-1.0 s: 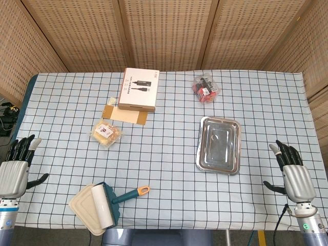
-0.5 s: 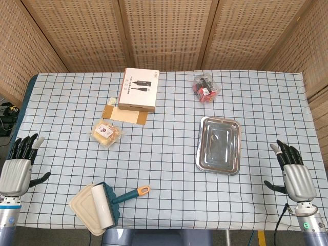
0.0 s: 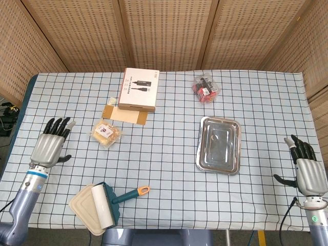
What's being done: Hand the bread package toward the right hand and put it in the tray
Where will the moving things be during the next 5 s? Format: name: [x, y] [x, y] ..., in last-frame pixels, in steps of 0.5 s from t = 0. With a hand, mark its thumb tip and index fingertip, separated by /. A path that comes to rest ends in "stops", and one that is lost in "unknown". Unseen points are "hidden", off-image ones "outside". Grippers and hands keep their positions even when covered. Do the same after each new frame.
bread in clear wrapper: [106, 133] [106, 133] [107, 135] [115, 137] [146, 138] [173, 141] [171, 138] stops
left robot hand: [71, 156]/[75, 122] [84, 141]/[94, 111] [95, 141]/[105, 115] [107, 141]/[117, 122] [136, 142]/[148, 124] [160, 146]/[174, 123] [125, 147]/[134, 117] [72, 155]/[68, 121] [51, 163]/[41, 128] [49, 161]/[39, 126] [50, 160]/[40, 125]
right robot hand: [274, 175]/[285, 138] [281, 172]/[294, 135] [282, 171]/[297, 135] [282, 171]/[296, 135] [283, 170]/[298, 134] [286, 170]/[302, 134] [280, 172]/[293, 135] [262, 172]/[269, 135] [220, 165]/[218, 129] [181, 156]/[173, 124] [172, 153]/[163, 122]

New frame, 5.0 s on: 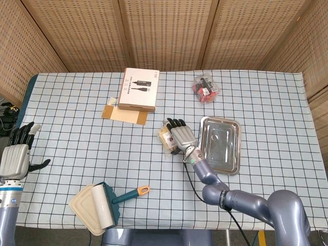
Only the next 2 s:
bread in clear wrapper: [170, 140] [168, 140] [198, 129] [226, 137] [219, 137]
left robot hand: [50, 160]/[40, 125] [51, 160]/[41, 125] [52, 161]/[43, 126] [55, 163]/[46, 128] [54, 164]/[45, 129]
right robot hand: [172, 153]/[163, 122] [166, 151]/[162, 130] [195, 140]/[193, 117] [222, 147]/[223, 124] [233, 149]/[235, 115]

